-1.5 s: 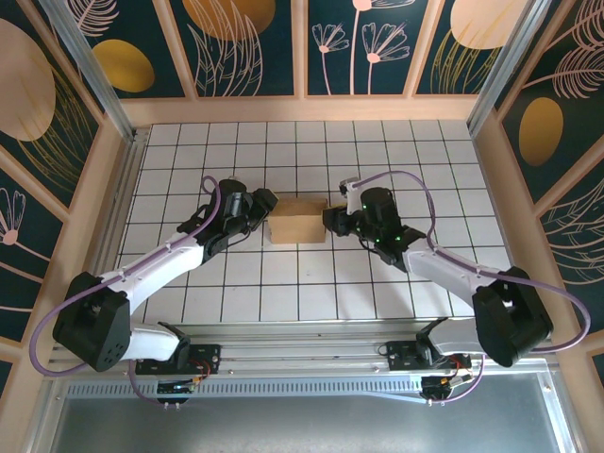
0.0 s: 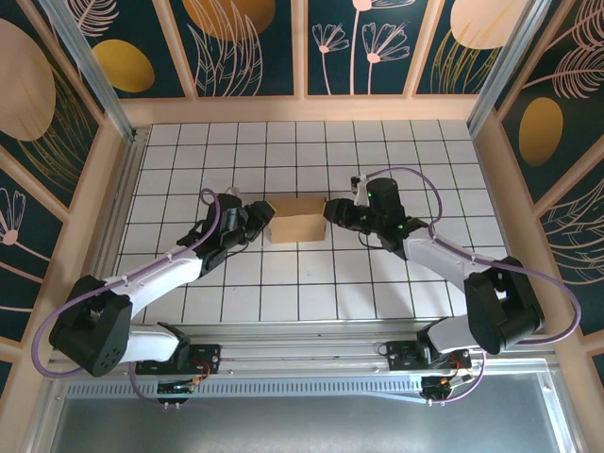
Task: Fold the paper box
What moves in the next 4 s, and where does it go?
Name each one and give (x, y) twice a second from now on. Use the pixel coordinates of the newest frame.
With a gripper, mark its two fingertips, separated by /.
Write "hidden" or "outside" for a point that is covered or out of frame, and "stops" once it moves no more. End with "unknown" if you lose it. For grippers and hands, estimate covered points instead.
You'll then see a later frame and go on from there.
brown cardboard box: (297, 220) (300, 232) (302, 243) (301, 233) (297, 187) (295, 169) stops
robot's left gripper: (266, 217)/(272, 210) (258, 273)/(274, 257) (260, 267)/(274, 255) (274, 245)/(286, 238) (271, 188)/(283, 179) (258, 170)/(280, 157) (195, 202)/(227, 196) (156, 219)/(191, 212) (155, 212)/(189, 204)
robot's right gripper: (323, 210)/(330, 212) (333, 262)/(344, 267) (333, 258)/(343, 264) (325, 241)/(331, 245) (320, 185)/(325, 189) (327, 153)/(343, 164) (409, 196)/(440, 205) (409, 210)/(439, 216) (410, 204)/(441, 209)

